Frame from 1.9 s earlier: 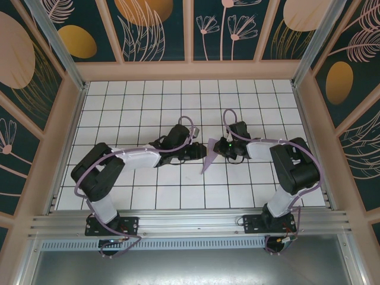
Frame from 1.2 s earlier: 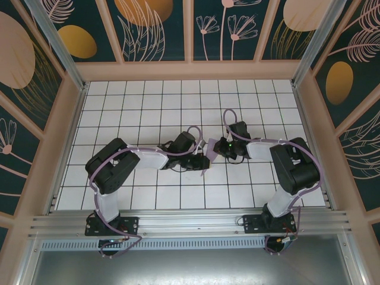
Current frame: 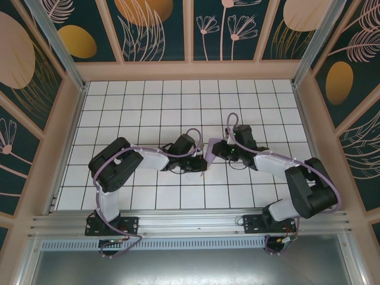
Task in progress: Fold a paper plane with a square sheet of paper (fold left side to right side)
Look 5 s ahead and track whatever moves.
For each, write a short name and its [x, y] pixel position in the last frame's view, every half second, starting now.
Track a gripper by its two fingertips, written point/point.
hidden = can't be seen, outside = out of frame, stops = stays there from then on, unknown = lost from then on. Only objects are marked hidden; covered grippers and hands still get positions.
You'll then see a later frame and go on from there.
robot's right gripper: [212, 150]/[213, 150] [210, 156]/[211, 156] [216, 152]/[217, 152] [217, 149]/[218, 150] [220, 145]/[221, 146] [225, 139]/[226, 140] [235, 129]/[236, 130] [213, 145]/[214, 146] [214, 150]/[215, 150] stops

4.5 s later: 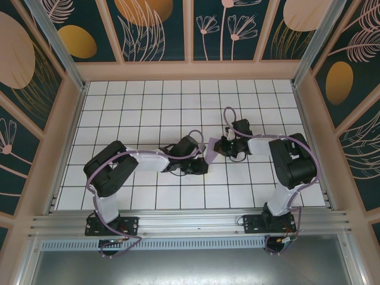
purple paper: [213, 151] [213, 151] [213, 151] [213, 150] [216, 147] [210, 144] [197, 134] [197, 146] [202, 148] stops
robot's left gripper: [206, 171]/[208, 171] [205, 172]/[207, 172] [204, 173]/[205, 173] [200, 172]/[203, 172] [179, 146]/[188, 144] [172, 148]/[182, 145] [163, 143]/[172, 140] [156, 147]/[167, 144] [158, 150]/[170, 146] [157, 148]/[175, 142] [151, 147]/[168, 142]
robot's right gripper: [214, 150]/[215, 150] [215, 150]/[216, 150] [214, 149]/[215, 150] [213, 141]/[217, 143] [220, 139]/[233, 144] [219, 153]/[219, 153] [197, 128]/[197, 128] [207, 151]/[207, 151] [217, 142]/[228, 144] [210, 140]/[227, 141] [193, 153]/[210, 152]

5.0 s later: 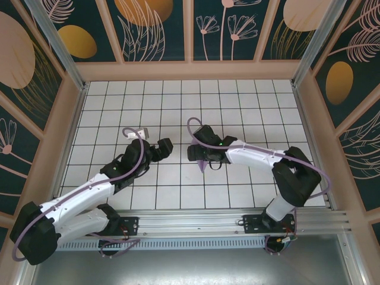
purple paper: [202, 148] [202, 148] [207, 137] [211, 129] [212, 126] [213, 123] stops
robot's left gripper: [151, 147]/[168, 142] [153, 151]/[171, 146] [153, 150]/[172, 145] [156, 147]/[175, 144] [156, 147]/[175, 144] [149, 136]/[169, 133] [121, 119]/[142, 113] [109, 130]/[131, 126] [106, 135]/[129, 133] [104, 131]/[126, 130] [100, 131]/[122, 127]
robot's right gripper: [193, 153]/[210, 152] [199, 154]/[208, 154] [206, 149]/[206, 149] [212, 127]/[213, 127] [212, 129]/[215, 129] [212, 118]/[230, 119] [255, 119]/[277, 126] [261, 141]/[281, 146] [255, 132]/[275, 135] [256, 127]/[276, 130] [256, 127]/[276, 130]

